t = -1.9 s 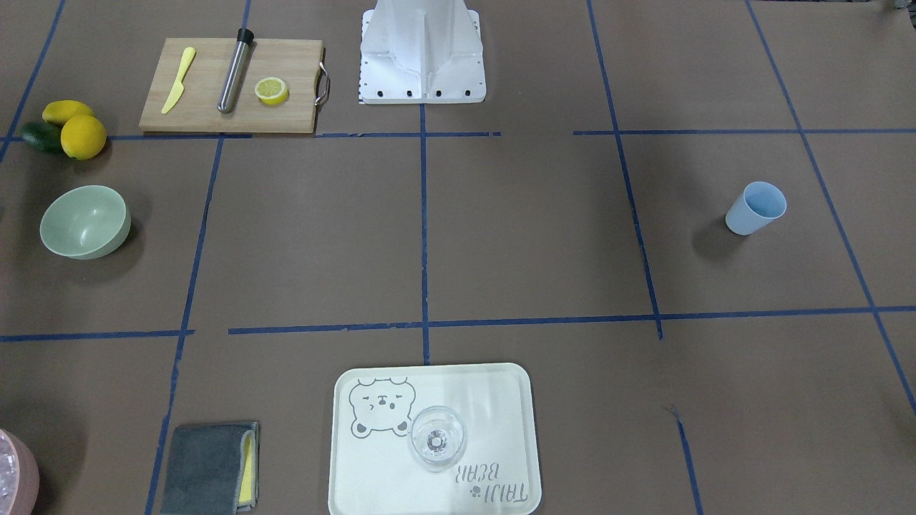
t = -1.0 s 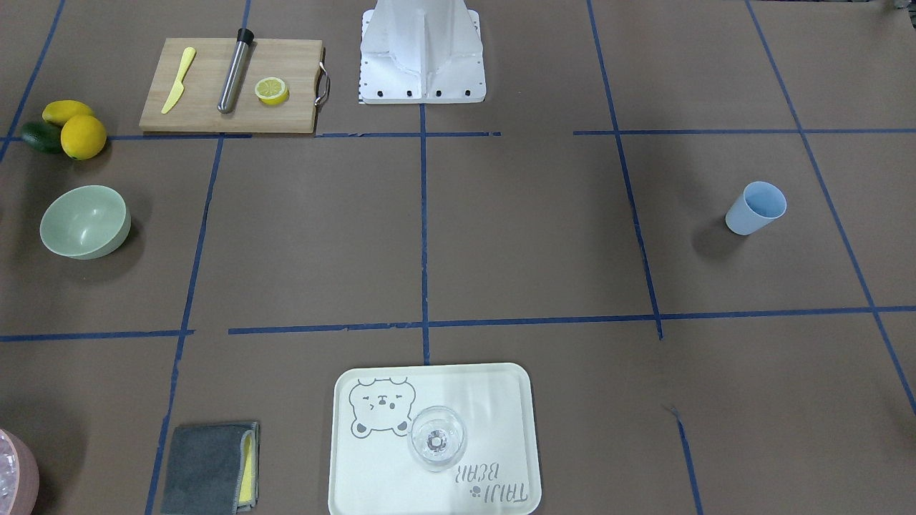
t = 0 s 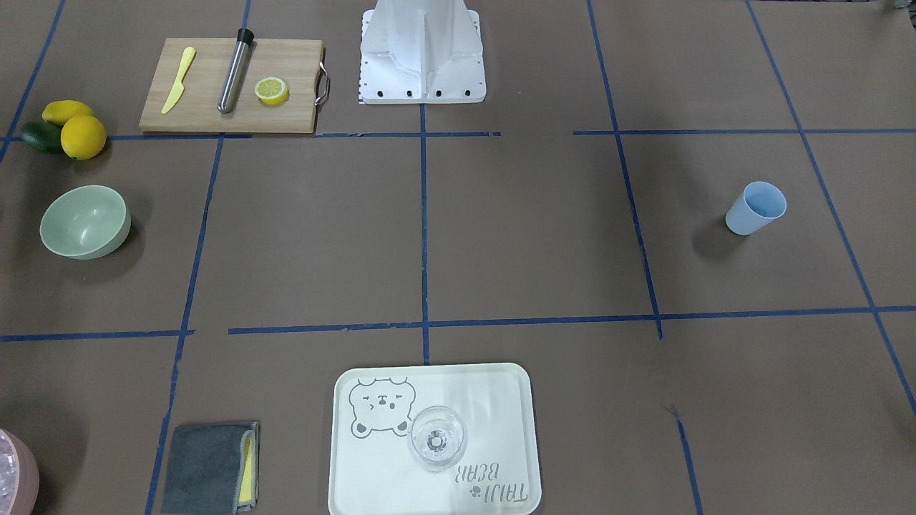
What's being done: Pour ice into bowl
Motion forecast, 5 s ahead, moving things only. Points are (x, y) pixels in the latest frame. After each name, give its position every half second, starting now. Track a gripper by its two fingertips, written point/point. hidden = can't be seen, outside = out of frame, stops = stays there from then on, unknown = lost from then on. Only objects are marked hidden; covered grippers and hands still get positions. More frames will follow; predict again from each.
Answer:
green bowl: (84, 222) (84, 222) (84, 222) (84, 222) (84, 222) (86, 222) (89, 222) (137, 220) (203, 218) (329, 208) (454, 199)
robot's left gripper: outside outside outside outside outside/(914, 185) outside/(914, 186) outside/(915, 187) outside/(915, 189) outside/(895, 194) (902, 224)/(848, 203) (888, 225)/(835, 205)
robot's right gripper: outside outside outside outside (27, 214)/outside (71, 233)/(24, 238) (70, 236)/(51, 238) (78, 232)/(76, 232) (169, 225)/(166, 225) (327, 213)/(325, 212) (425, 201)/(423, 201)

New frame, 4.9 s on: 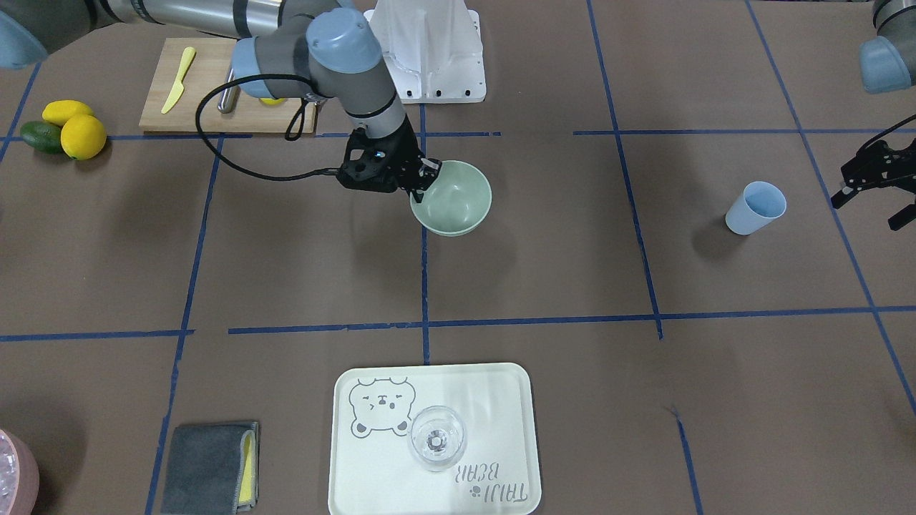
green bowl: (451, 197) (472, 205) stops
robot's left gripper: (889, 225)/(836, 205) (875, 227)/(823, 209) (835, 226)/(783, 212) (820, 202)/(769, 186) (832, 177)/(780, 161) (822, 168)/(771, 159) (802, 173)/(756, 169) (784, 182)/(739, 179) (772, 192)/(724, 191) (765, 197)/(719, 196) (772, 211)/(725, 212)
robot's right gripper: (418, 200)/(415, 200) (441, 205)/(438, 205) (456, 205)/(425, 201) (457, 204)/(410, 199) (432, 202)/(384, 198) (414, 208)/(365, 203) (408, 210)/(359, 205) (400, 203)/(351, 199) stops

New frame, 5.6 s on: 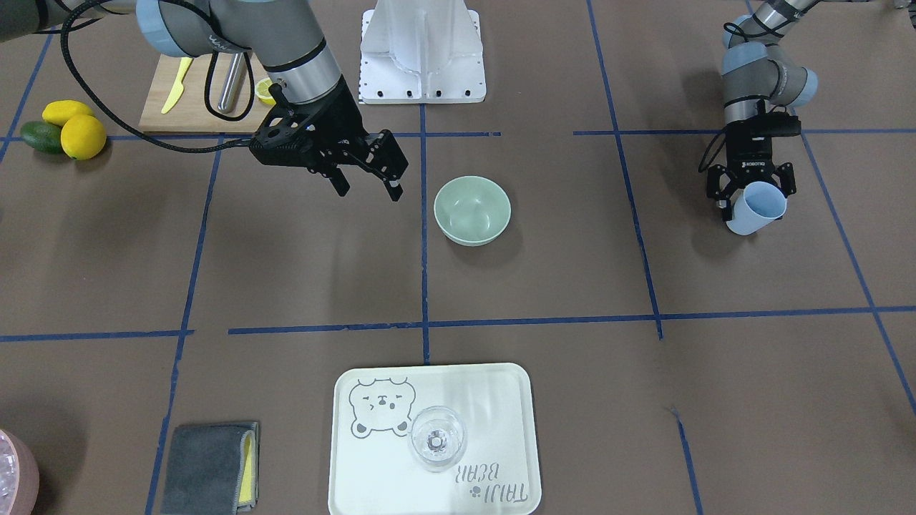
light blue cup: (756, 207) (715, 208) (675, 209) (635, 210) (578, 212) (546, 209) (529, 201) (522, 192) (520, 181) (527, 172) (536, 162)
pile of ice cubes: hidden hidden hidden hidden (554, 217) hidden hidden hidden (468, 219) stops
single ice cube: hidden hidden hidden hidden hidden hidden hidden hidden (464, 229) (467, 242) (472, 259)
robot's left gripper: (776, 219)/(729, 221) (771, 226)/(735, 227) (747, 229)/(711, 226) (654, 236)/(615, 229) (596, 232)/(559, 228) (558, 236)/(533, 236) (529, 216)/(526, 224) (530, 205)/(541, 217) (516, 192)/(535, 204) (519, 182)/(538, 196) (547, 167)/(548, 187)
robot's right gripper: (396, 198)/(348, 194) (396, 197)/(347, 193) (394, 190)/(345, 186) (359, 196)/(309, 190) (292, 208)/(242, 201) (257, 220)/(209, 210) (240, 231)/(193, 218) (214, 239)/(168, 222) (190, 245)/(147, 225) (181, 245)/(139, 223) (179, 243)/(136, 222)

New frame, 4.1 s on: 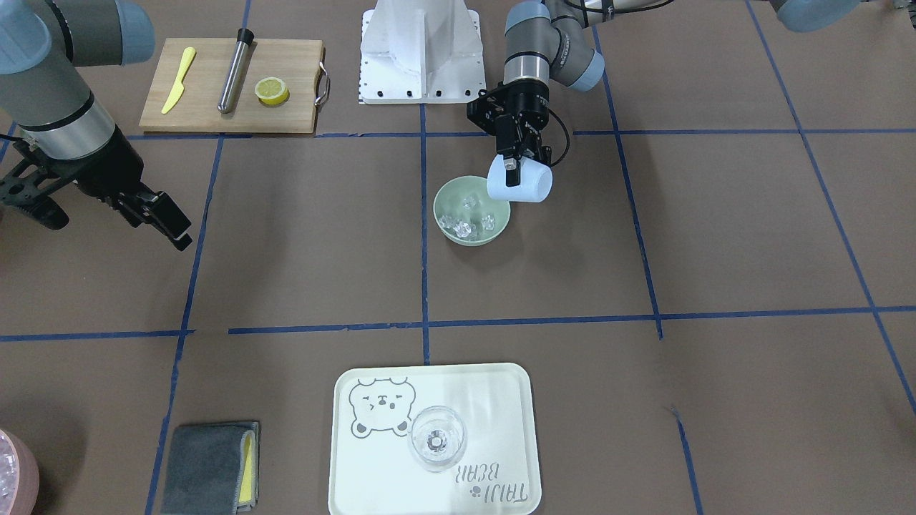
light blue cup: (520, 179) (529, 170) (538, 160) (539, 155) (536, 157) (539, 162) (570, 174) (628, 191) (685, 208) (722, 209) (743, 211)
single ice cube: (464, 229) (468, 246) (473, 263) (475, 270) stops
robot's left gripper: (516, 190)/(535, 202) (525, 178)/(540, 194) (551, 166)/(547, 186) (557, 168)/(536, 185) (554, 173)/(522, 183) (555, 180)/(522, 185) (578, 194)/(545, 194) (643, 219)/(609, 217) (702, 231)/(664, 227) (739, 228)/(700, 225) (766, 232)/(728, 232)
robot's right gripper: (186, 246)/(143, 225) (181, 244)/(139, 223) (178, 243)/(135, 222) (171, 242)/(129, 220) (168, 241)/(127, 219) (166, 242)/(125, 220) (165, 242)/(123, 221) (167, 241)/(126, 220) (170, 240)/(128, 219) stops

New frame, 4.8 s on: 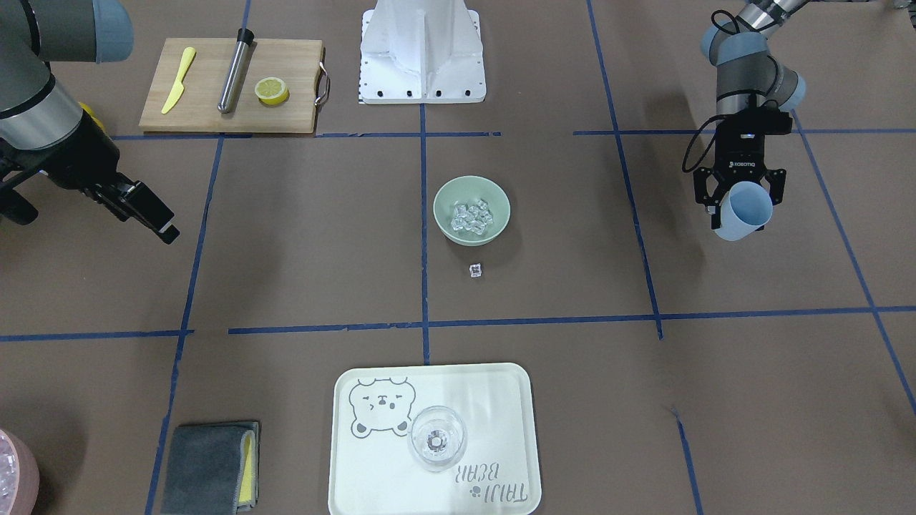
robot's left gripper: (756, 231)/(718, 229) (769, 234)/(734, 234) (767, 235)/(734, 235) (759, 232)/(726, 232) (754, 230)/(721, 230) (759, 226)/(714, 226) (764, 216)/(719, 215) (768, 198)/(722, 193) (764, 175)/(718, 165) (778, 169)/(732, 155) (829, 176)/(779, 160)
robot's right gripper: (174, 239)/(131, 219) (174, 239)/(132, 219) (175, 239)/(133, 219) (178, 237)/(135, 218) (178, 236)/(136, 217) (179, 236)/(136, 217) (178, 236)/(136, 217) (178, 237)/(136, 218) (180, 235)/(137, 216) (238, 223)/(191, 210) (347, 196)/(300, 188)

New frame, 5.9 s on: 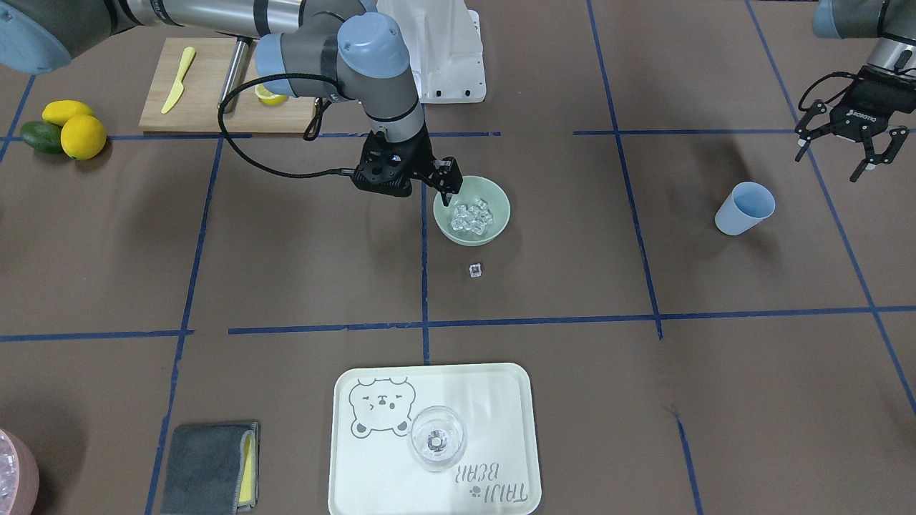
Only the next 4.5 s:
green bowl: (472, 210) (472, 210) (466, 210) (395, 201) (325, 195) (260, 208) (195, 220) (140, 231) stops
pile of ice cubes: (471, 216) (471, 216) (465, 215) (400, 208) (336, 204) (273, 215) (209, 226) (156, 237) stops
robot's right gripper: (445, 203)/(400, 194) (454, 210)/(413, 203) (440, 209)/(432, 208) (394, 189)/(392, 188) (264, 201)/(262, 201) (123, 220)/(121, 219) (104, 224)/(102, 224) (112, 236)/(110, 236) (114, 239)/(110, 239) (121, 238)/(102, 238)

